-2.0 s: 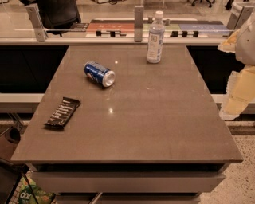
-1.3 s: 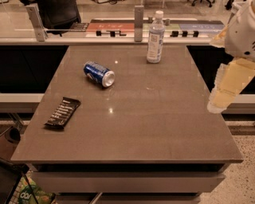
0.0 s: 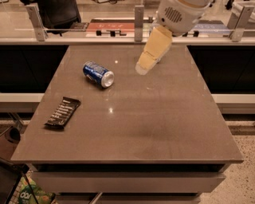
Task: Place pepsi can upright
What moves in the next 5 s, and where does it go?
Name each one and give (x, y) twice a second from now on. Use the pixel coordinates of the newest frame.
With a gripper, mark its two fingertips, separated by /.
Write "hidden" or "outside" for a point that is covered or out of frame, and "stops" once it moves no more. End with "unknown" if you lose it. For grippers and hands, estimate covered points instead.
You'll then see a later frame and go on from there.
robot gripper with yellow fingers: (140, 72)/(172, 31) (118, 68)/(159, 31) (108, 67)/(153, 30) (104, 65)/(149, 28) (95, 64)/(137, 31) (85, 67)/(123, 38) (78, 74)/(115, 47) (75, 77)/(111, 52) (73, 77)/(110, 54) (76, 78)/(113, 56) (81, 80)/(112, 63)

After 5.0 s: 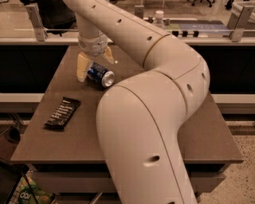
blue pepsi can: (99, 75) (98, 74) (97, 72) (97, 72) (98, 71) (107, 65) (116, 59) (119, 46) (117, 38) (114, 36) (113, 39)
robot gripper with yellow fingers: (81, 80)/(112, 63) (88, 80)/(106, 69) (88, 78)/(105, 67) (88, 78)/(104, 67) (89, 77)/(105, 66) (97, 70)/(114, 60) (105, 63)/(122, 53) (107, 51)/(124, 42) (105, 43)/(120, 35) (103, 40)/(117, 33) (102, 42)/(115, 34)

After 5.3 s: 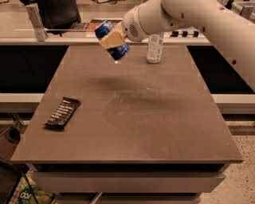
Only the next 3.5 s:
blue pepsi can: (112, 40) (108, 44) (103, 49) (101, 55) (98, 60) (99, 62) (101, 64) (100, 64)
robot gripper with yellow fingers: (102, 44)/(114, 35) (98, 48)/(109, 39) (94, 53)/(105, 43) (92, 59)/(103, 47) (90, 64)/(100, 51) (91, 64)/(102, 52) (92, 65)/(104, 55) (91, 65)/(103, 55)

